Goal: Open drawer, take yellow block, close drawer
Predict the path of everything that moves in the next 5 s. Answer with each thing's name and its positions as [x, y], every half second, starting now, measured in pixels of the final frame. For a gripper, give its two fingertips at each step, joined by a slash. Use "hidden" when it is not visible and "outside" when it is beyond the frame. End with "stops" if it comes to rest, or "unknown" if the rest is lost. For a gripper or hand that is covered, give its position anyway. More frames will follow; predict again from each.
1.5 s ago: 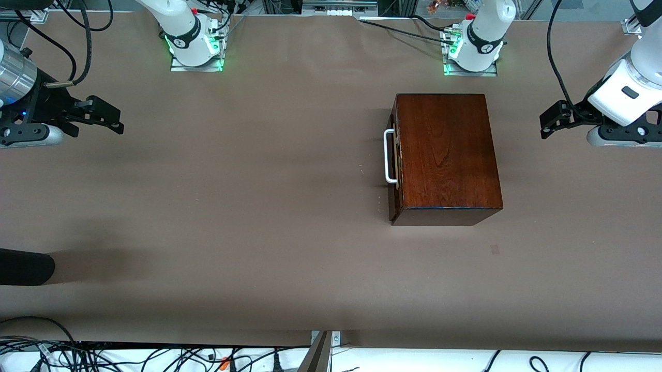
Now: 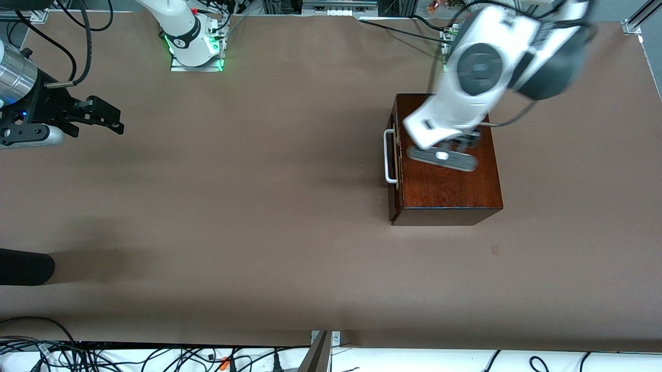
wooden drawer with white handle: [437, 157] [437, 157] [437, 157] [437, 157] [437, 157] [434, 157] [425, 157] [416, 157] [408, 157] [400, 157] [399, 157]
robot's left gripper: [418, 137]/[454, 145] [356, 134]/[387, 139] [353, 150]/[382, 151] [359, 159]/[387, 157] [361, 162]/[388, 159] [358, 162]/[385, 158] [345, 160]/[373, 156] [333, 158]/[361, 155] [328, 157]/[357, 155] [318, 155]/[347, 153] [325, 139]/[355, 139]

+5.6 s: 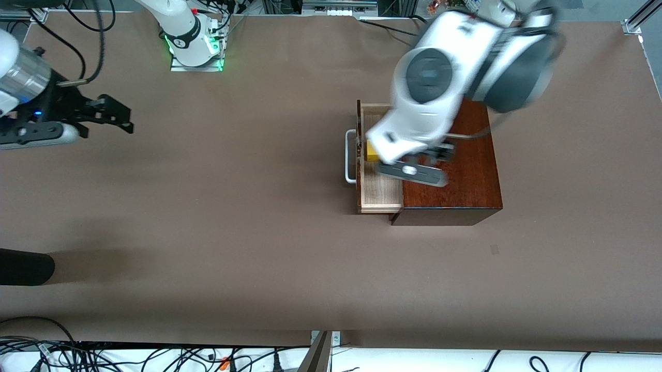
yellow block: [375, 149] [375, 149] [375, 149] [375, 149] [375, 149] [375, 149] [375, 149] [375, 147] [374, 143] [322, 149] [218, 180]
robot's left gripper: [396, 151]/[434, 159] [482, 152]/[525, 162] [522, 142]/[566, 148] [538, 135]/[581, 139] [535, 134]/[578, 137] [539, 134]/[582, 137] [539, 134]/[582, 137] [539, 134]/[582, 137] [538, 134]/[581, 137] [536, 134]/[579, 137] [522, 136]/[564, 141]
robot's right gripper: [90, 134]/[131, 130] [179, 122]/[218, 107] [301, 121]/[327, 96] [358, 135]/[369, 109] [367, 154]/[370, 128] [368, 163]/[371, 138] [372, 162]/[374, 137] [372, 160]/[373, 145] [370, 151]/[371, 136] [314, 156]/[325, 138] [181, 195]/[201, 181]

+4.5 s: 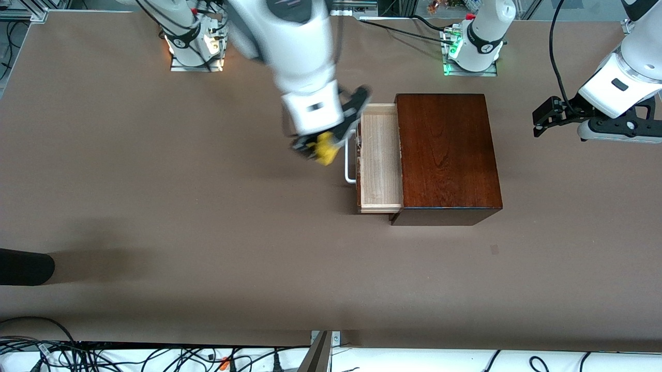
wooden drawer with white handle: [399, 157] [399, 157] [399, 157] [399, 157] [399, 157] [399, 157] [399, 157] [400, 157] [409, 157] [422, 157] [434, 157]
yellow block: [325, 149] [220, 180] [160, 193] [172, 184] [184, 181] stops
robot's left gripper: [536, 134]/[579, 137] [523, 136]/[565, 141] [437, 148]/[472, 155] [362, 152]/[396, 158] [331, 140]/[357, 156] [340, 148]/[342, 154] [325, 155]/[325, 156] [333, 158]/[333, 159] [354, 158]/[354, 160] [370, 161]/[369, 163] [382, 169]/[382, 171]
robot's right gripper: [316, 155]/[327, 137] [183, 195]/[203, 180] [139, 193]/[158, 185] [165, 186]/[181, 183] [177, 180]/[193, 178] [173, 182]/[197, 179] [152, 184]/[181, 181] [108, 160]/[144, 155] [78, 146]/[118, 140] [70, 146]/[111, 141] [76, 145]/[118, 139]

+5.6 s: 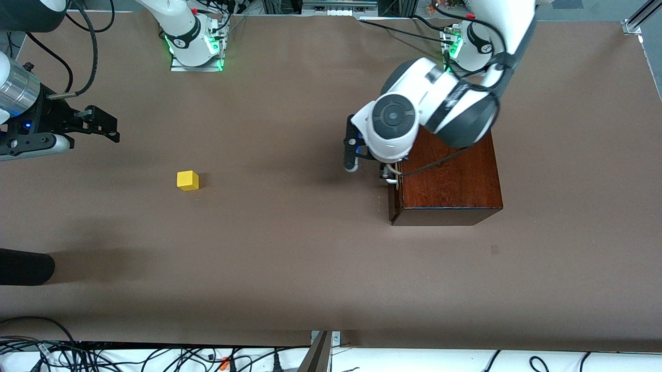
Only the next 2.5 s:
robot's left gripper: [385, 158]/[385, 161] [441, 157]/[450, 177] [491, 158]/[524, 184] [527, 155]/[572, 165] [540, 143]/[583, 146] [545, 142]/[588, 144]

